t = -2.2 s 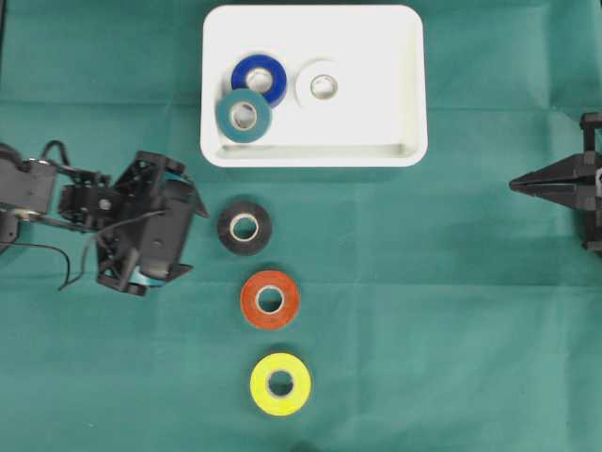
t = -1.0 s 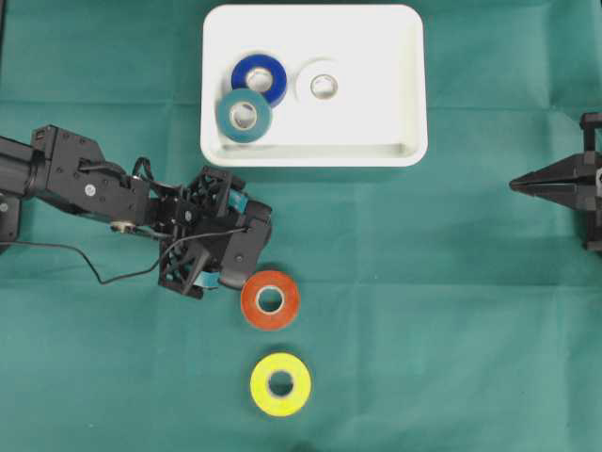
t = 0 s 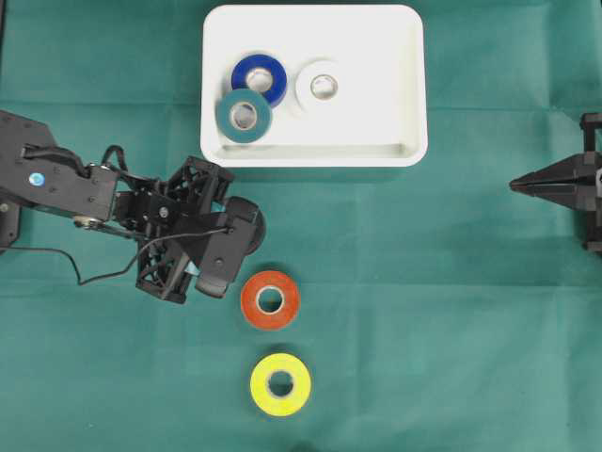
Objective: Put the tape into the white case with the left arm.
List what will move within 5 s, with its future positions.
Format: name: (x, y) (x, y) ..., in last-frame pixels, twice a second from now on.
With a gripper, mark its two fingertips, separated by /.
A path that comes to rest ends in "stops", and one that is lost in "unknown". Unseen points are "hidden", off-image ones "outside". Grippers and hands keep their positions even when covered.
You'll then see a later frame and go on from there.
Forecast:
black tape roll: (239, 226) hidden hidden hidden (316, 128) stops
robot's left gripper: (241, 241)/(235, 257) (266, 212)/(261, 227) (304, 149)/(299, 164) (325, 130)/(320, 145) (329, 111)/(313, 163) (310, 114)/(295, 165) (241, 117)/(229, 172) (184, 137)/(175, 192) (146, 145)/(138, 201) (147, 180)/(133, 234) (135, 212)/(118, 265)

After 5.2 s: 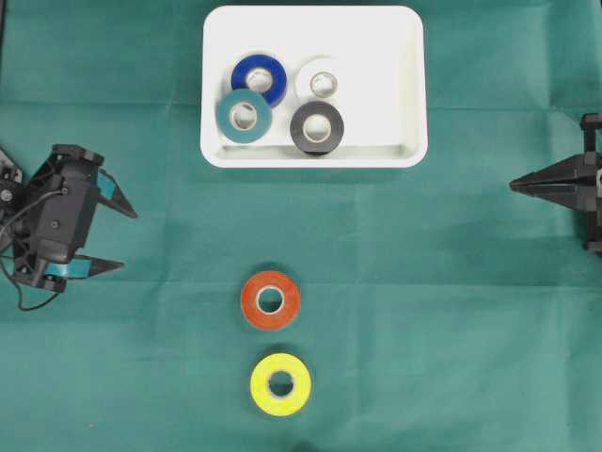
red tape roll: (270, 299) (270, 299) (270, 299) (270, 299) (270, 300) (269, 296) (274, 276) (284, 247) (310, 209) (359, 158) (372, 134)
robot's left gripper: (139, 213)/(123, 266) (202, 229)/(188, 281) (259, 249)/(244, 301) (285, 256)/(271, 307) (289, 255)/(276, 303) (286, 271)/(281, 286) (272, 261)/(267, 277) (274, 249)/(268, 266) (331, 167)/(327, 183) (382, 124)/(378, 140) (385, 97)/(382, 114)

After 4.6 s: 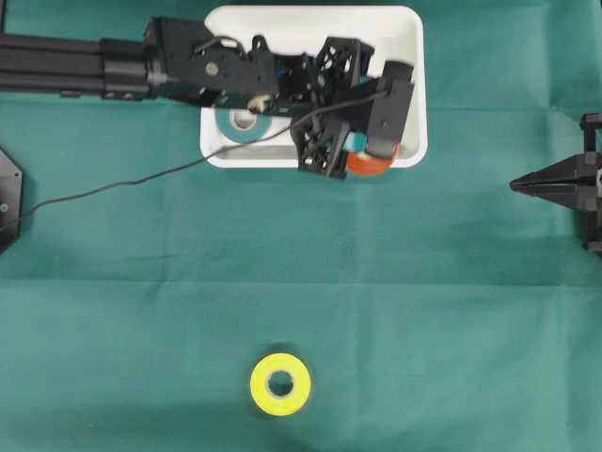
red tape roll: (370, 147) (372, 130) (374, 114) stops
robot's left gripper: (386, 115)/(382, 132) (385, 97)/(382, 114) (381, 88)/(372, 132) (324, 121)/(314, 168) (244, 137)/(237, 186) (179, 147)/(172, 196) (174, 169)/(164, 217) (161, 214)/(145, 260) (178, 228)/(162, 273) (236, 286)/(215, 328) (285, 345)/(261, 386)

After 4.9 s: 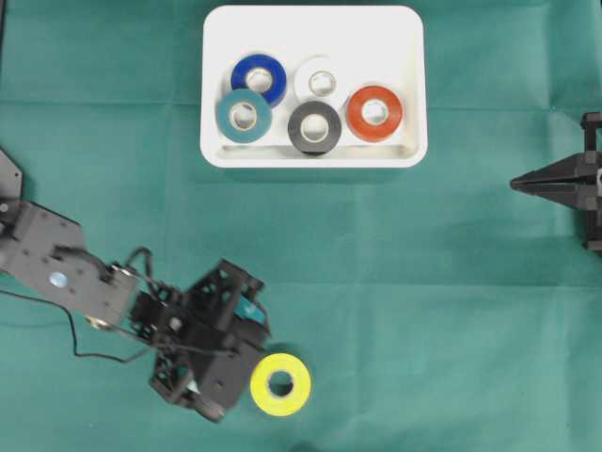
yellow tape roll: (280, 384) (280, 384) (280, 384) (281, 382) (281, 369) (274, 338) (294, 255) (331, 156) (350, 110) (359, 88) (369, 65)
robot's left gripper: (274, 339)/(250, 380) (307, 352)/(283, 392) (308, 343)/(286, 381) (309, 343)/(292, 375) (298, 349)/(290, 363) (287, 333)/(278, 349) (308, 227)/(301, 243) (344, 114)/(341, 131) (356, 49)/(355, 66) (357, 19)/(355, 79) (344, 24)/(342, 86)

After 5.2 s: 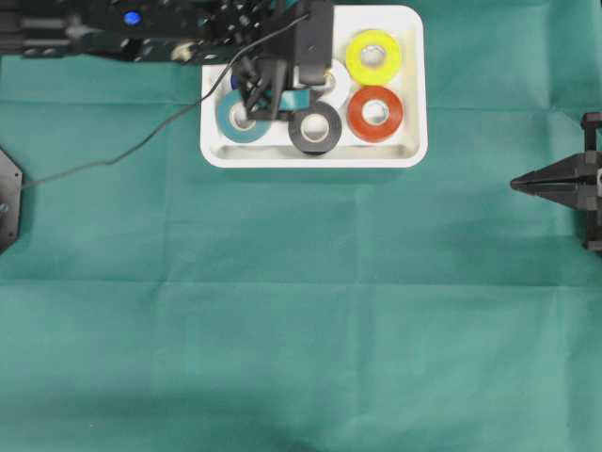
robot's left gripper: (327, 33)/(324, 96) (270, 68)/(267, 133) (215, 97)/(215, 162) (170, 122)/(169, 188) (142, 140)/(138, 207) (110, 142)/(105, 209) (99, 144)/(94, 211) (97, 144)/(93, 211) (98, 168)/(87, 234) stops

